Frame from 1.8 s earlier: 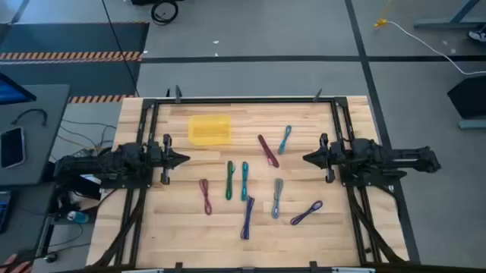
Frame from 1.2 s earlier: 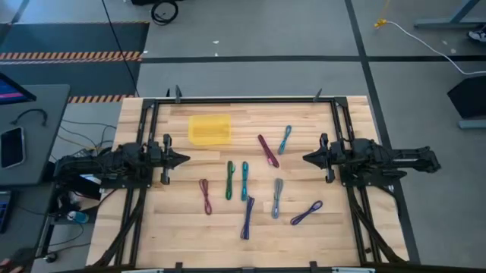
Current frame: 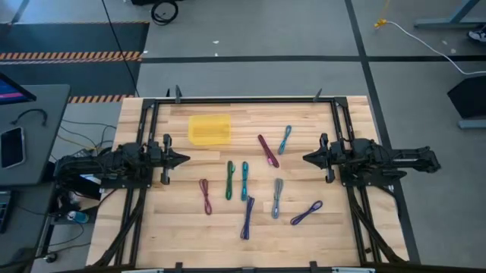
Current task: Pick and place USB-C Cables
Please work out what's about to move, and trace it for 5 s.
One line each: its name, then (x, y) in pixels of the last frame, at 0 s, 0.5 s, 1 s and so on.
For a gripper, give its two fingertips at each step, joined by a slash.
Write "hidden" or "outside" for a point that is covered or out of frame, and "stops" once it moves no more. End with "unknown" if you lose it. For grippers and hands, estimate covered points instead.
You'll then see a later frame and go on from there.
robot's left gripper: (190, 158)/(190, 158) (188, 152)/(188, 152) (184, 148)/(184, 149) (178, 136)/(178, 137) (197, 139)/(196, 145) (200, 159)/(204, 163) (201, 163)/(206, 166) (195, 182)/(201, 183) (202, 203)/(209, 205) (203, 202)/(216, 205) (212, 204)/(223, 208)
robot's right gripper: (303, 158)/(303, 157) (303, 158)/(303, 157) (304, 157)/(304, 155) (322, 126)/(322, 125) (334, 119)/(334, 117) (336, 119)/(336, 118) (338, 98)/(338, 96) (325, 98)/(325, 96) (321, 101)/(322, 98) stops

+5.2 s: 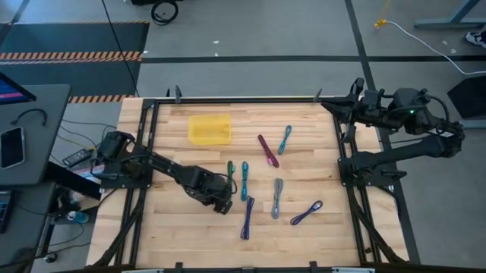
red coiled cable: hidden (210, 196) (210, 196) (210, 196) (211, 195) (212, 193) (213, 191) (212, 168) (211, 138) (209, 129) (209, 132)
robot's left gripper: (212, 204)/(222, 210) (211, 208)/(212, 219) (214, 191)/(210, 202) (212, 186)/(207, 195) (213, 191)/(208, 200) (215, 192)/(210, 201) (212, 193)/(211, 196) (219, 178)/(219, 179) (217, 129)/(217, 130) (213, 127)/(213, 128) (209, 135)/(209, 136)
robot's right gripper: (320, 104)/(320, 102) (319, 104)/(319, 102) (313, 106)/(314, 104) (307, 108)/(308, 106) stops

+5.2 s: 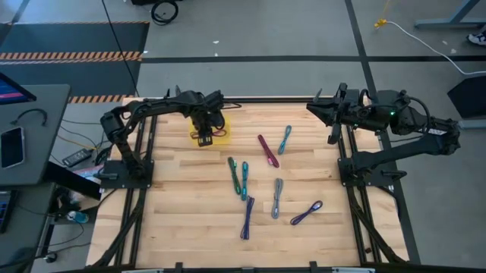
robot's left gripper: (210, 134)/(210, 135) (212, 134)/(212, 135) (211, 131)/(211, 132) (212, 130)/(212, 131) (212, 131)/(212, 131) (215, 137)/(215, 138) (217, 136)/(217, 137) (217, 136)/(217, 138) (215, 133)/(217, 139) (216, 113)/(220, 119) (220, 122)/(224, 128)

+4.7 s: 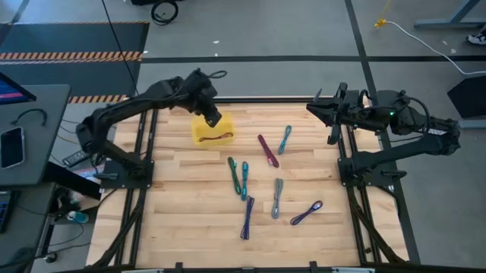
robot's left gripper: (215, 110)/(220, 115) (225, 137)/(227, 145) (226, 148)/(228, 157) (225, 160)/(225, 169) (230, 175)/(226, 182) (237, 172)/(231, 177) (236, 173)/(230, 178) (243, 172)/(237, 177) stops

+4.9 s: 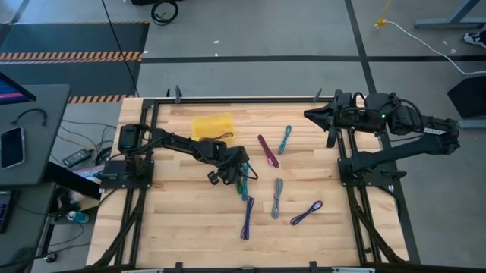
green coiled cable: (236, 175) (236, 175) (236, 175) (238, 175) (244, 168) (232, 145) (214, 127) (214, 127) (219, 126) (221, 125) (220, 132)
teal coiled cable: (245, 181) (245, 181) (245, 181) (250, 182) (254, 181) stops
robot's left gripper: (240, 171)/(234, 175) (240, 171)/(235, 175) (242, 171)/(236, 175) (238, 172)/(236, 175) (239, 174)/(239, 174) (232, 138)/(232, 138) (210, 125)/(210, 125) (214, 129)/(214, 129) (219, 125)/(219, 125) (220, 123)/(220, 123) (218, 131)/(218, 131)

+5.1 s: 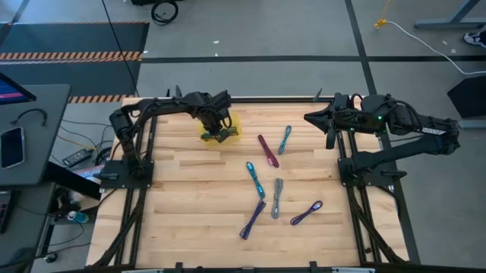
yellow plastic bin: (219, 129) (224, 129) (224, 129) (225, 129) (226, 129) (228, 129) stops
red coiled cable: (222, 136) (226, 136) (227, 136) (227, 136) (228, 137) stops
green coiled cable: (219, 133) (226, 134) (226, 134) (226, 134) (228, 134) (230, 132) (229, 128) (229, 125) (229, 126) stops
robot's left gripper: (218, 133)/(218, 133) (225, 133)/(225, 133) (226, 133)/(226, 133) (225, 132)/(226, 133) (226, 129)/(230, 134) (229, 132)/(233, 136) (229, 122)/(233, 128) (230, 122)/(235, 128) (231, 125)/(237, 132) (232, 129)/(237, 136) (232, 129)/(237, 136)

